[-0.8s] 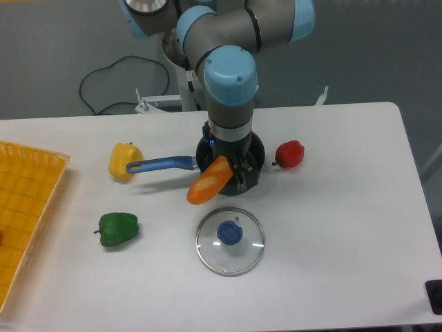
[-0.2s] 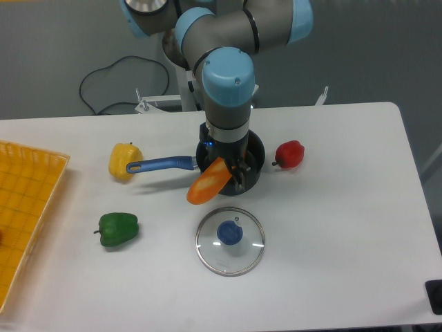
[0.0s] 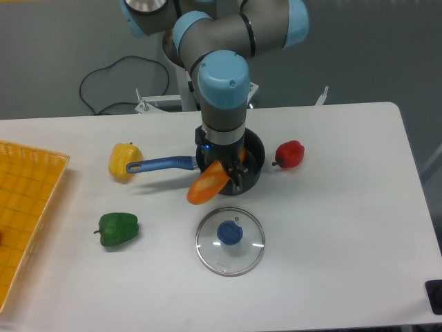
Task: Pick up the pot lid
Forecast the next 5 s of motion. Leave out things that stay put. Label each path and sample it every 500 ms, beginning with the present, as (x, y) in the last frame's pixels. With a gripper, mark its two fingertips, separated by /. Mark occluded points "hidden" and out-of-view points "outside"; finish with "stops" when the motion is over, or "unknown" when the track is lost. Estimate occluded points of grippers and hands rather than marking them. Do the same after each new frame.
gripper: (236, 188)/(210, 161) (237, 193)/(207, 170) (237, 195)/(206, 174) (242, 210)/(210, 188) (248, 229)/(216, 206) (250, 240)/(219, 217) (251, 246)/(220, 224) (250, 241)/(220, 220) (248, 243)/(220, 220) (244, 245)/(217, 222) (243, 243)/(214, 221)

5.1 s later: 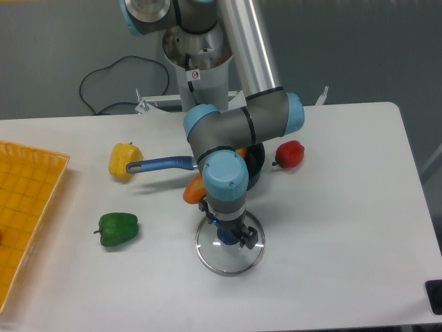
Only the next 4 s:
glass pot lid with blue knob: (230, 241) (230, 241) (230, 241) (230, 241) (230, 241) (230, 241) (230, 240) (243, 240) (252, 239)
gripper: (243, 243)/(215, 220) (246, 244)/(217, 222) (245, 243)/(216, 221) (244, 244)/(216, 222) (244, 244)/(217, 222) (241, 242)/(220, 225) (239, 241)/(223, 228) (244, 243)/(227, 230) (267, 238)/(251, 223)

